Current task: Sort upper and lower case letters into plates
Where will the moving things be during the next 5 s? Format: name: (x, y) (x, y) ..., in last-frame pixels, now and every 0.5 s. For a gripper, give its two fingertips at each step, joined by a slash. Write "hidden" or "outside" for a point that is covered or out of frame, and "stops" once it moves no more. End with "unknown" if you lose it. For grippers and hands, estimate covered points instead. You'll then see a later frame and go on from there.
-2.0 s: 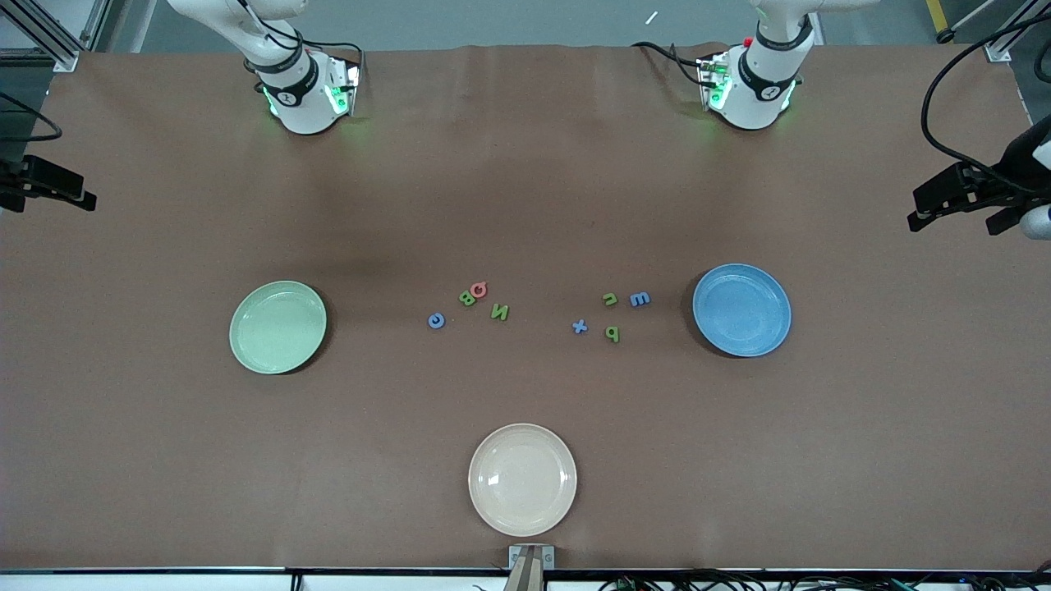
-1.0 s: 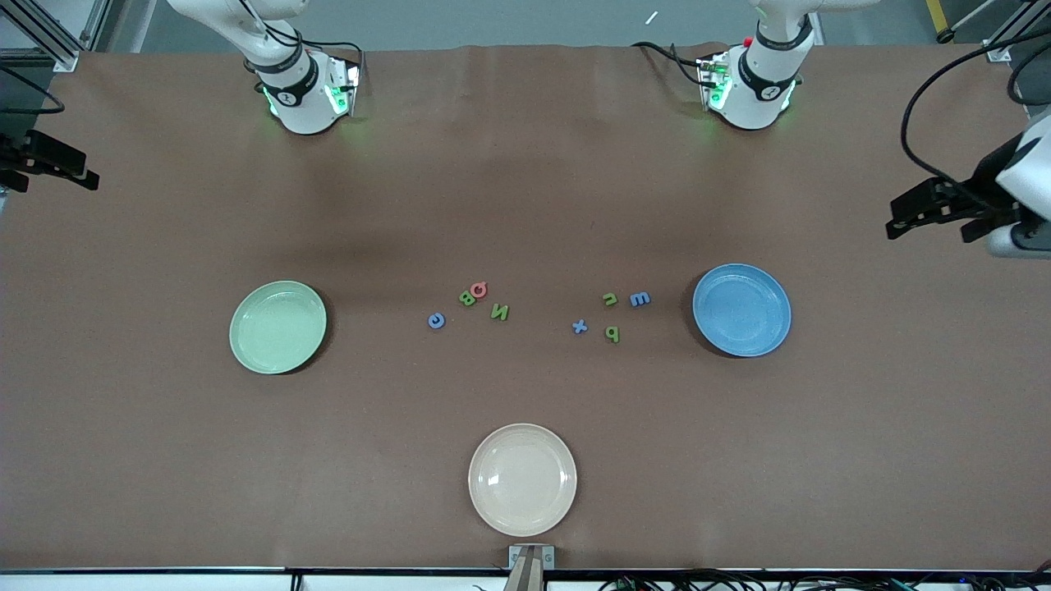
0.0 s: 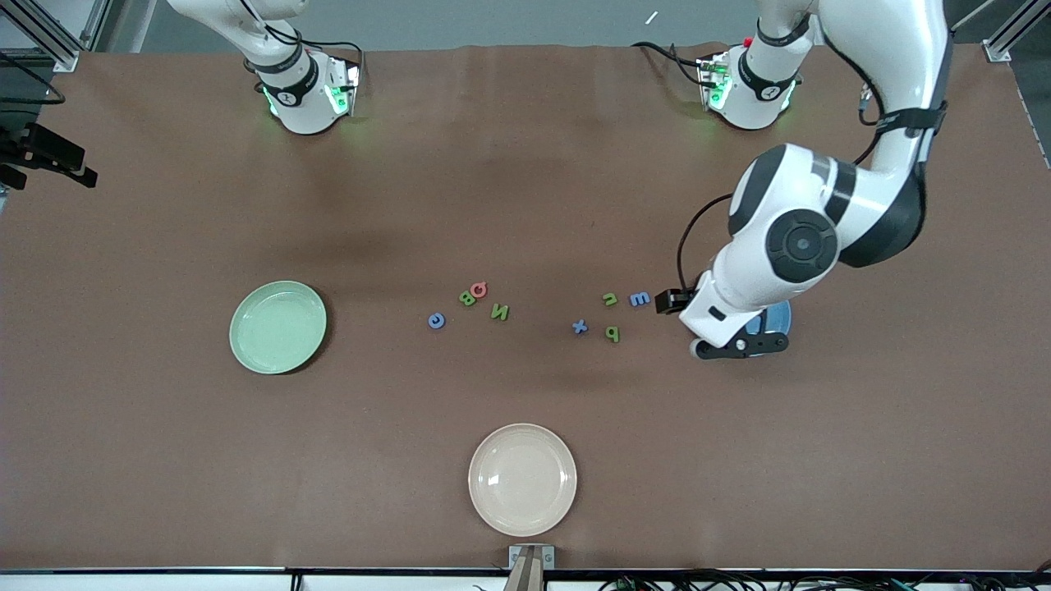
robot's left gripper: (669, 309)/(721, 303) (615, 324)/(660, 314) (580, 321)/(622, 309) (573, 330)/(607, 319) (565, 326)/(595, 318) (570, 324)/(591, 319) (574, 325)/(586, 321) (618, 326)/(631, 322) (709, 310)/(723, 308) (735, 310)/(748, 309) (732, 299)/(745, 299)
robot's right gripper: (29, 185)/(94, 183) (24, 187)/(90, 185) (13, 185)/(82, 184) (20, 202)/(88, 201) (76, 259)/(136, 259) (157, 248)/(210, 267) (271, 244)/(314, 276) (352, 250)/(384, 283) (414, 264)/(442, 295) (421, 284)/(445, 314) (413, 303)/(433, 331)

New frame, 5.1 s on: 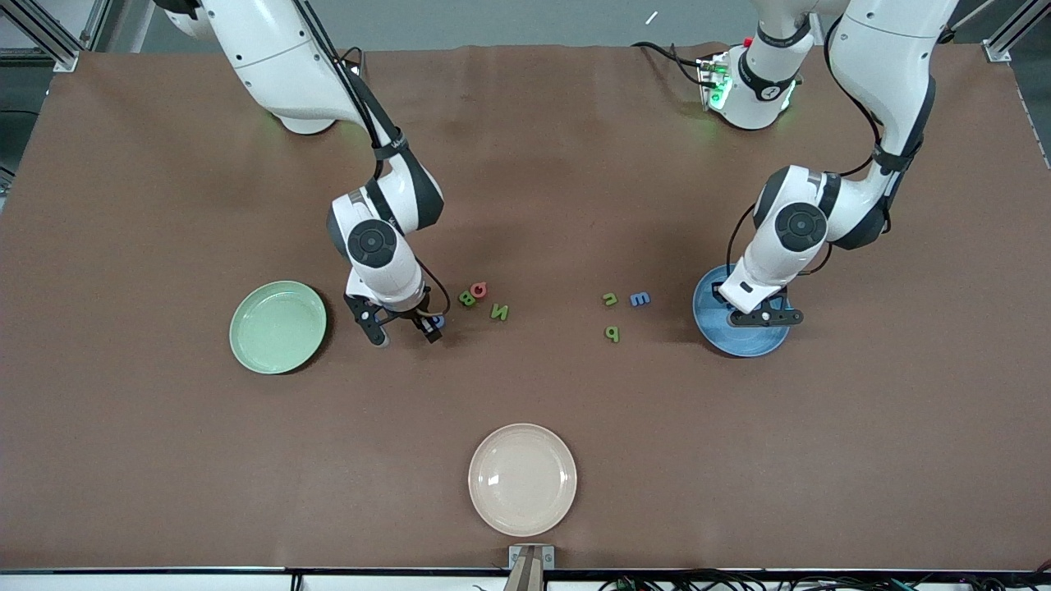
blue letter G: (435, 320) (435, 320) (435, 320) hidden hidden hidden (302, 312) hidden hidden hidden hidden
robot's left gripper: (732, 299)/(745, 299) (725, 301)/(753, 300) (688, 301)/(733, 298) (618, 297)/(659, 289) (610, 303)/(650, 295) (618, 310)/(658, 301) (624, 301)/(662, 293) (631, 299)/(652, 294) (638, 297)/(655, 294) (712, 290)/(731, 288) (758, 288)/(777, 290)
robot's right gripper: (414, 307)/(433, 334) (421, 315)/(437, 339) (430, 314)/(442, 334) (432, 319)/(439, 330) (389, 322)/(398, 334) (317, 314)/(329, 324) (270, 315)/(283, 322) (279, 312)/(290, 318) (294, 306)/(312, 316) (268, 295)/(304, 320) (361, 285)/(397, 311)

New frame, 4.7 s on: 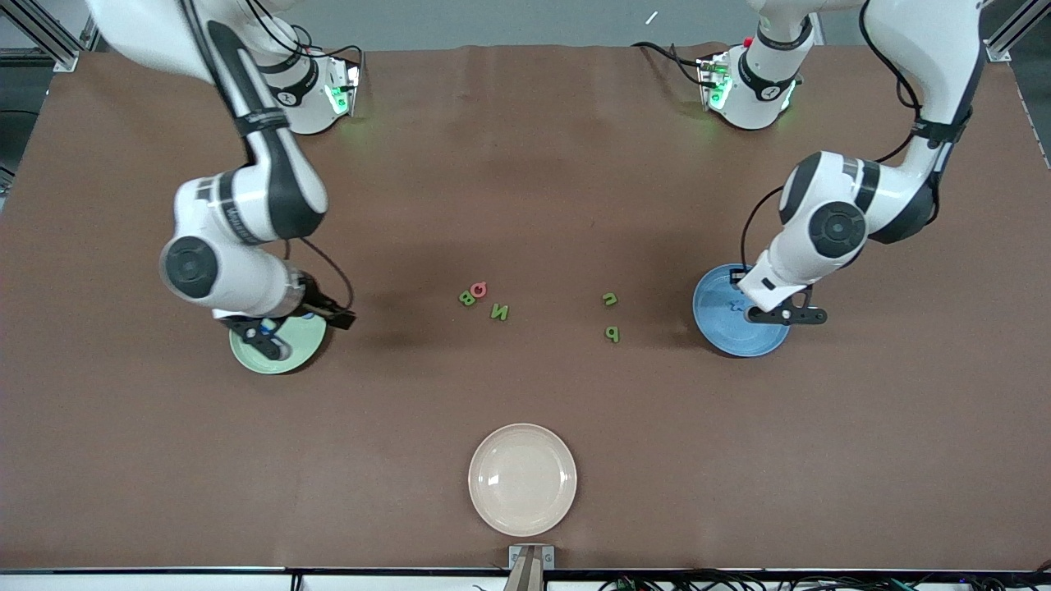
green letter B: (466, 297) hidden hidden hidden hidden hidden hidden (317, 334) (299, 323) (281, 312) hidden
robot's left gripper: (746, 285)/(765, 286) (751, 292)/(770, 295) (758, 297)/(776, 301) (750, 299)/(772, 304) (718, 295)/(761, 307) (649, 289)/(693, 285) (604, 290)/(643, 274) (600, 300)/(633, 281) (603, 300)/(628, 286) (606, 302)/(624, 292) (608, 301)/(618, 296)
robot's right gripper: (311, 290)/(347, 316) (396, 285)/(431, 310) (437, 289)/(468, 314) (447, 287)/(474, 310) (454, 291)/(474, 308) (458, 295)/(469, 305) (419, 319)/(430, 329) (302, 333)/(316, 340) (266, 321)/(280, 326) (268, 312)/(282, 316) (260, 303)/(295, 317)

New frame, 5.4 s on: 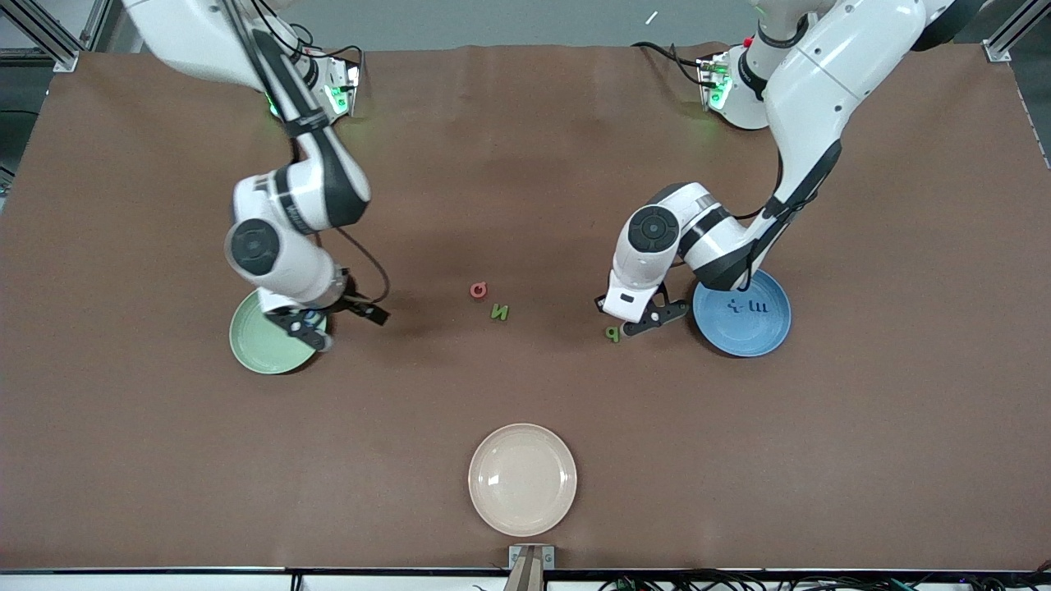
red letter Q: (478, 289) (478, 289) hidden (478, 289) hidden hidden hidden hidden hidden hidden (271, 340)
robot's left gripper: (621, 305)/(632, 301) (685, 308)/(698, 305) (737, 297)/(750, 296) (736, 290)/(748, 290) (734, 288)/(746, 289) (733, 286)/(744, 287) (727, 285)/(750, 286) (695, 293)/(739, 294) (614, 307)/(657, 300) (598, 319)/(639, 311) (598, 327)/(632, 320)
robot's right gripper: (345, 295)/(382, 317) (419, 294)/(454, 315) (457, 286)/(490, 304) (460, 278)/(490, 295) (468, 285)/(481, 293) (416, 306)/(430, 313) (295, 331)/(310, 336) (263, 339)/(279, 343) (265, 341)/(280, 344) (252, 332)/(281, 340) (321, 317)/(358, 338)

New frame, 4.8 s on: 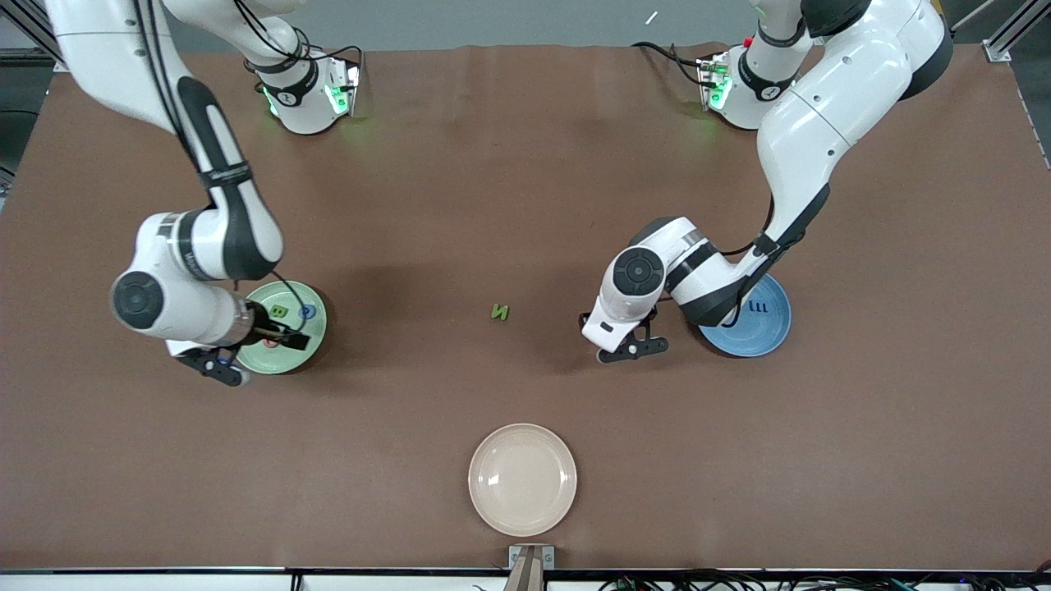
robot's left gripper: (598, 325)/(635, 317) (600, 330)/(625, 325) (606, 333)/(618, 330) (634, 349)/(647, 345) (714, 319)/(727, 317) (716, 306)/(729, 305) (715, 303)/(727, 303) (717, 305)/(730, 304) (716, 310)/(756, 307) (723, 322)/(770, 315) (725, 327)/(773, 317)
robot's right gripper: (267, 323)/(306, 340) (404, 305)/(440, 329) (450, 309)/(489, 323) (471, 306)/(510, 316) (482, 300)/(516, 308) (486, 310)/(517, 317) (495, 314)/(514, 319) (471, 325)/(484, 330) (359, 352)/(374, 356) (298, 344)/(314, 347) (286, 341)/(301, 342)

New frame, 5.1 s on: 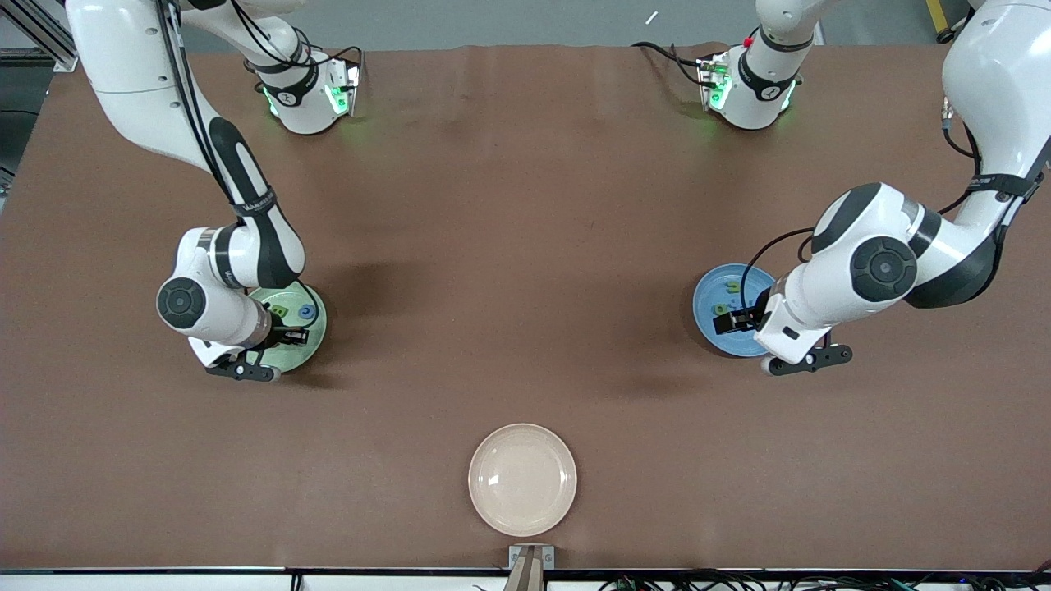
robot's left gripper: (724, 326)/(771, 317) (715, 319)/(763, 311) (731, 322)/(781, 314) (845, 304)/(902, 295) (893, 266)/(957, 261) (924, 222)/(996, 217) (915, 224)/(985, 220) (914, 224)/(984, 220) (913, 224)/(983, 220) (913, 224)/(983, 220) (888, 222)/(959, 222)
robot's right gripper: (287, 339)/(302, 341) (264, 324)/(297, 327) (200, 302)/(250, 305) (141, 283)/(198, 286) (97, 281)/(156, 282) (78, 284)/(138, 286) (53, 287)/(117, 289) (60, 285)/(124, 286) (59, 266)/(123, 266) (32, 204)/(98, 205) (30, 199)/(96, 199)

